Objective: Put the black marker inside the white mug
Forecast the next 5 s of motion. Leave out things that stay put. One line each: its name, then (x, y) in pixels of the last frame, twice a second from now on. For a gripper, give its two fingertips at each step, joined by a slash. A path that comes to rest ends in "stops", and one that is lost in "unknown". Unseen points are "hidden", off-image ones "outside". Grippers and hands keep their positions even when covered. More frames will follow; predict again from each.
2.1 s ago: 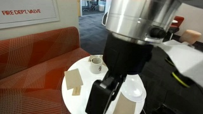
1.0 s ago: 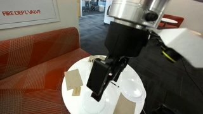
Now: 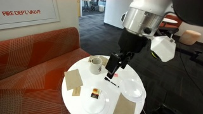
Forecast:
black marker: (111, 82) (111, 82) (111, 82) (111, 82) (111, 82) (111, 82) (111, 82) (111, 83) (110, 79) (110, 69) (109, 58)
gripper: (121, 67)/(110, 76) (120, 70)/(110, 79) (123, 70)/(115, 79) (119, 68)/(112, 76) (114, 70)/(107, 77) (112, 73)/(106, 80) (113, 76)/(107, 83) (111, 80)/(108, 84) (109, 79)/(109, 80) (110, 65)/(109, 66) (108, 56)/(107, 57)

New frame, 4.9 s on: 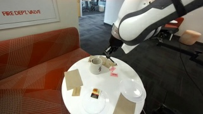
black marker: (110, 59) (103, 52) (103, 49) (99, 48) (96, 43) (99, 44) (98, 45) (96, 47) (95, 49) (95, 52) (95, 55)
gripper: (109, 57)/(108, 58) (102, 51)/(101, 51) (102, 48)/(102, 49) (99, 48)/(99, 48) (96, 42)/(95, 43) (99, 44)/(99, 44) (96, 44)/(96, 45) (95, 46)/(96, 47) (94, 48)/(95, 49) (94, 51)/(94, 52) (93, 53)/(94, 54)

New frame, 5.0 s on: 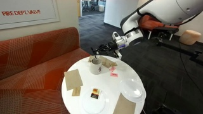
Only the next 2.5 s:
black marker: (95, 55) (95, 58) (96, 61) (97, 64) stops
gripper: (93, 53)/(94, 54) (94, 57)/(95, 58) (95, 57)/(96, 60) (96, 55)/(98, 61) (95, 50)/(97, 57) (94, 37)/(96, 44)

